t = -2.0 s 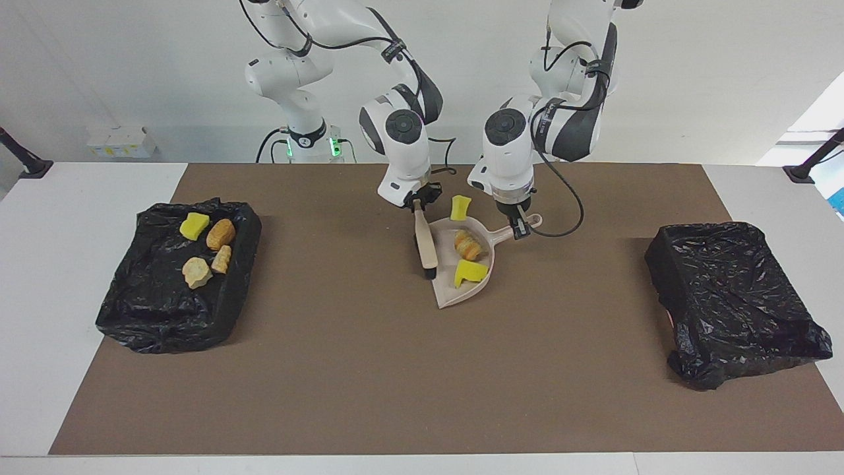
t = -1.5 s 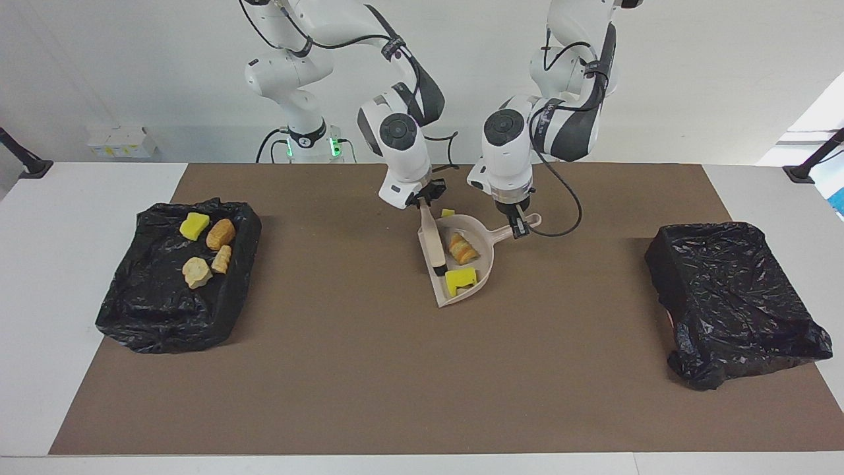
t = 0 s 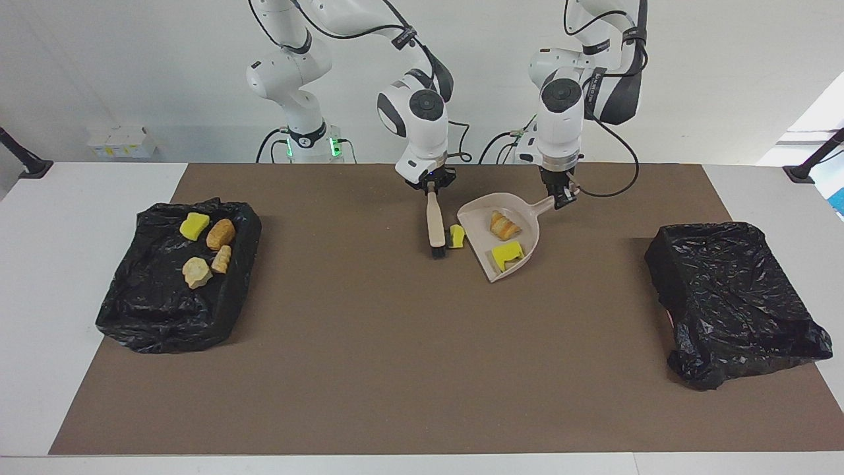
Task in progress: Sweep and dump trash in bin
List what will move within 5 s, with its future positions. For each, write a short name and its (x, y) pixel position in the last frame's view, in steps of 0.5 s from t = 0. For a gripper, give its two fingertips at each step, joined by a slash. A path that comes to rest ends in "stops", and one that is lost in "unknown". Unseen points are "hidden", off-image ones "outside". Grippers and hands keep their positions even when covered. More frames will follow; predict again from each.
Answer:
beige dustpan: (504, 234) (504, 234) (508, 234) (522, 236) (546, 239) (602, 244) (696, 255) (765, 265) (806, 268) (825, 257) (825, 251)
beige hand brush: (435, 220) (417, 229) (417, 232) (438, 226) (441, 219) (442, 211) stops
yellow sponge piece: (506, 255) (507, 255) (512, 255) (526, 257) (549, 262) (607, 268) (706, 278) (779, 287) (809, 292) (813, 284) (789, 289)
small yellow-green sponge piece: (456, 236) (461, 233) (474, 232) (495, 237) (516, 239) (569, 243) (659, 254) (723, 269) (746, 287) (739, 293) (736, 292)
small croissant: (504, 226) (504, 226) (509, 227) (521, 229) (545, 234) (599, 239) (690, 248) (756, 259) (762, 270) (753, 280) (754, 283)
robot's left gripper: (553, 199)/(558, 208) (552, 201)/(558, 209) (558, 203)/(564, 211) (565, 204)/(571, 212) (575, 209)/(581, 218) (664, 211)/(672, 220) (779, 214)/(792, 224) outside outside outside outside
robot's right gripper: (427, 193)/(435, 192) (401, 202)/(409, 201) (405, 205)/(413, 204) (437, 198)/(445, 197) (435, 195)/(443, 194) (435, 184)/(444, 184) (419, 177)/(450, 177) (370, 173)/(409, 168) (286, 184)/(331, 179) (228, 184)/(277, 181) (190, 182)/(237, 182)

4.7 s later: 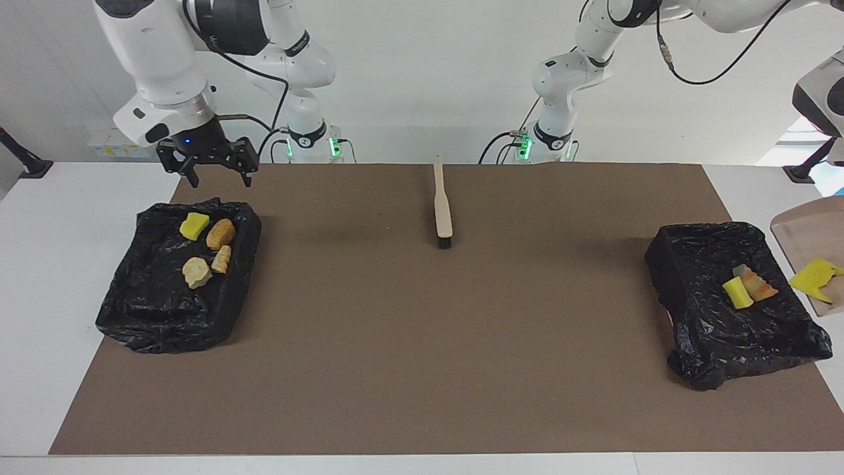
beige dustpan: (833, 251) (818, 250) (758, 251) (676, 258) (591, 288) (526, 320) (485, 325) (465, 332) stops
yellow sponge piece: (816, 278) (774, 299) (775, 312) stops
robot's left gripper: outside outside outside (730, 197)/(744, 205) (618, 218)/(631, 224) (531, 257)/(544, 259) (478, 262)/(491, 263) (454, 274)/(467, 274) (443, 274)/(461, 273) (439, 273)/(466, 273) (477, 250)/(518, 250)

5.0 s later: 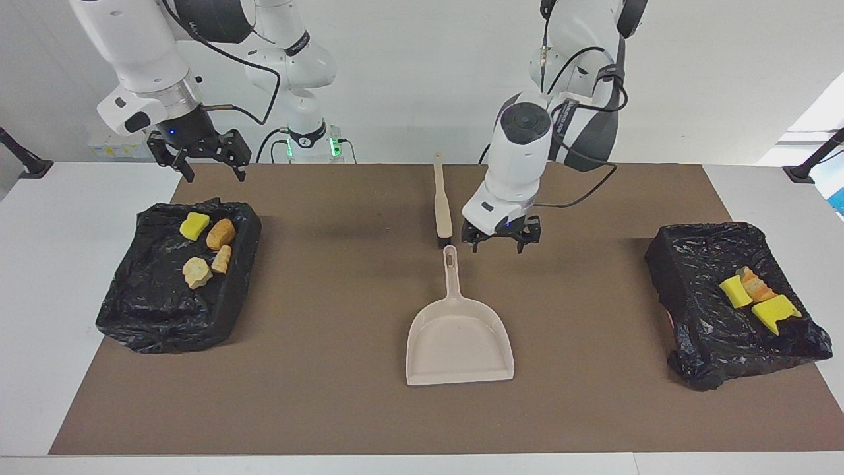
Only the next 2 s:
robot's left gripper: (479, 249)/(520, 250) (583, 201)/(631, 204) (651, 174)/(702, 175) (656, 169)/(707, 170) (652, 163)/(702, 165)

